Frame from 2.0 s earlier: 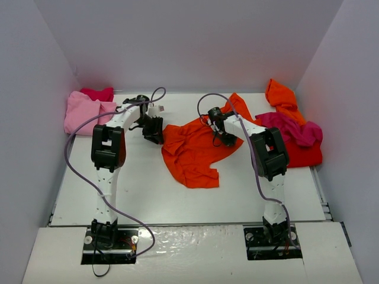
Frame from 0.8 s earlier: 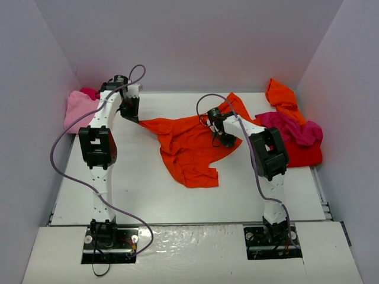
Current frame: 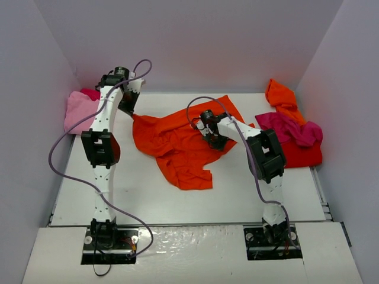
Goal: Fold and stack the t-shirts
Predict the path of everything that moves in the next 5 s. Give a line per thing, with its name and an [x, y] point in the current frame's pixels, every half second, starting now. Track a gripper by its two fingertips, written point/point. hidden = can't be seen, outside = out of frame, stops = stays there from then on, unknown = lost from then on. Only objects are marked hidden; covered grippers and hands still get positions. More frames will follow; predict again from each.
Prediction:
robot's left gripper: [133, 116]/[134, 116] [163, 145]/[164, 146] [161, 150]/[163, 152] [157, 142]/[166, 149] [158, 142]/[167, 148] [156, 142]/[165, 147] [158, 146]/[167, 150] [159, 149]/[167, 152] [160, 148]/[167, 151] [163, 150]/[167, 151] [165, 149]/[168, 150]

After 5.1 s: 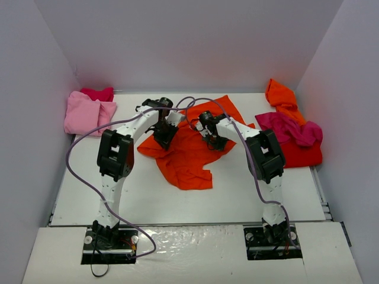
orange t-shirt: [194, 142] [194, 142] [194, 142] [193, 141] [192, 140] [192, 141] [192, 154] [190, 170] [185, 167] stops
robot's left gripper: [165, 149]/[168, 150] [164, 148]/[167, 150] [165, 149]/[166, 150] [163, 130]/[164, 131] [151, 123]/[152, 124] [150, 128]/[151, 129] [149, 128]/[150, 128] [141, 127]/[142, 128] [125, 124]/[127, 124] stops
robot's right gripper: [222, 150]/[223, 149] [222, 150]/[223, 149] [223, 150]/[224, 149] [223, 150]/[224, 149] [223, 129]/[224, 128] [226, 134]/[226, 133] [222, 172]/[223, 170] [204, 164]/[205, 160] [243, 137]/[248, 132] [234, 148]/[238, 145] [232, 149]/[235, 147]

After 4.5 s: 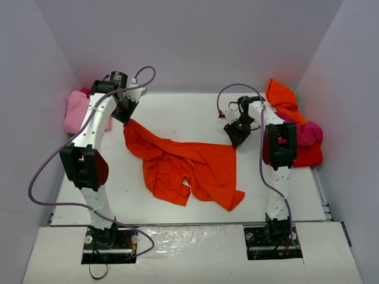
orange t-shirt: [185, 167] [185, 167] [185, 167] [185, 167] [186, 166] [186, 155] [179, 112] [176, 126] [173, 139] [171, 146] [176, 132]
robot's left gripper: [126, 124]/[127, 125] [126, 125]/[127, 125] [126, 125]/[127, 126] [126, 125]/[127, 126] [126, 127]/[127, 128] [123, 120]/[125, 120] [94, 83]/[96, 83] [49, 89]/[52, 89] [34, 99]/[37, 100] [102, 85]/[104, 86] [115, 87]/[117, 88]
robot's right gripper: [234, 149]/[238, 145] [232, 149]/[235, 147] [229, 159]/[231, 158] [226, 162]/[230, 163] [224, 159]/[225, 159] [235, 133]/[237, 132] [258, 68]/[260, 67] [280, 82]/[282, 81] [266, 101]/[268, 100] [242, 106]/[244, 105] [236, 107]/[237, 106]

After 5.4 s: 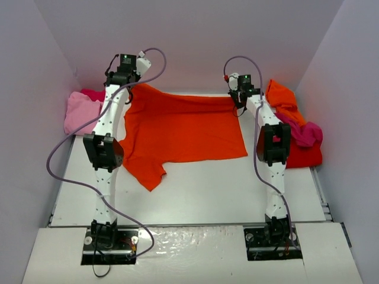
orange t-shirt: [178, 133] [173, 135] [171, 141] [170, 147] [169, 152] stops
robot's left gripper: [121, 84]/[122, 85] [100, 96]/[102, 97] [109, 125]/[111, 126] [112, 141]/[114, 142] [113, 140]/[114, 141] [113, 141]/[114, 142] [113, 142]/[114, 143] [112, 145]/[114, 146] stops
robot's right gripper: [239, 104]/[240, 103] [243, 103]/[245, 102] [230, 135]/[231, 134] [229, 165]/[231, 161] [225, 164]/[229, 158] [228, 151]/[233, 141] [226, 157]/[229, 147] [220, 163]/[222, 154] [222, 161]/[224, 153] [224, 159]/[225, 155] [226, 151]/[227, 148]

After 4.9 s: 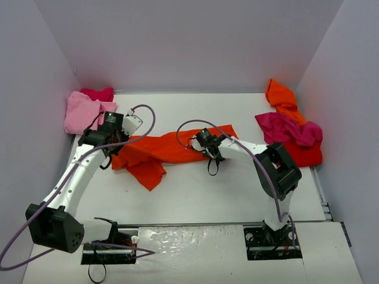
orange t-shirt: [170, 152] [169, 151] [169, 151] [170, 151] [170, 151] [170, 151] [173, 144] [172, 132] [162, 129] [167, 130] [176, 127]
robot's left gripper: [111, 145]/[112, 146] [105, 143]/[107, 144] [105, 143]/[106, 144] [105, 144]/[106, 145] [105, 147]/[106, 148] [105, 147]/[106, 148] [103, 144]/[104, 145] [73, 101]/[75, 102] [9, 95]/[13, 95] [9, 108]/[13, 109] [94, 60]/[96, 61]
robot's right gripper: [225, 154]/[226, 151] [230, 139]/[231, 137] [227, 148]/[230, 142] [223, 163]/[225, 156] [226, 163]/[228, 156] [227, 158]/[228, 157] [231, 135]/[232, 134] [258, 92]/[260, 91] [283, 66]/[286, 65] [279, 83]/[282, 82] [273, 86]/[274, 85]

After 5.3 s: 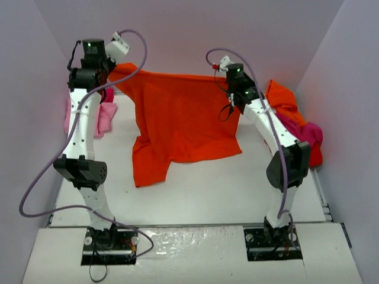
orange t-shirt: [181, 120] [186, 124] [184, 128] [167, 159] [171, 186] [184, 165] [187, 157] [189, 148] [188, 142] [187, 144] [187, 145]
robot's left gripper: [95, 67]/[97, 68] [118, 77]/[119, 78] [98, 96]/[100, 97] [71, 138]/[74, 140] [71, 133]/[73, 135] [118, 106]/[119, 107] [132, 110]/[133, 111] [126, 105]/[127, 106] [128, 90]/[129, 91] [140, 110]/[140, 112] [133, 104]/[133, 105]
robot's right gripper: [253, 81]/[254, 80] [244, 91]/[245, 90] [258, 85]/[260, 84] [276, 116]/[278, 115] [274, 126]/[275, 125] [257, 102]/[258, 101] [238, 114]/[239, 113] [238, 98]/[239, 97] [237, 94]/[238, 93] [238, 111]/[239, 110] [242, 100]/[243, 99]

